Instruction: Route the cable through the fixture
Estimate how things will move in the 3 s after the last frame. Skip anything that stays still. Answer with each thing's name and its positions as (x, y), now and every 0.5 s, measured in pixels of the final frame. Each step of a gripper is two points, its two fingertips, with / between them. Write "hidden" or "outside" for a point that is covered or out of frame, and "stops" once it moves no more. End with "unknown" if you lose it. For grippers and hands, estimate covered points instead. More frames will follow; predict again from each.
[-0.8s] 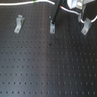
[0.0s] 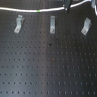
white cable with colored bands: (52, 10) (53, 11) (55, 12) (55, 12) (55, 12) (55, 12) (54, 11)
robot gripper: (93, 8)/(95, 8) (92, 9)/(94, 9) (91, 10)/(93, 10) (88, 11)/(91, 11) (87, 12)/(90, 12) (87, 13)/(89, 13) (84, 15)/(87, 15)

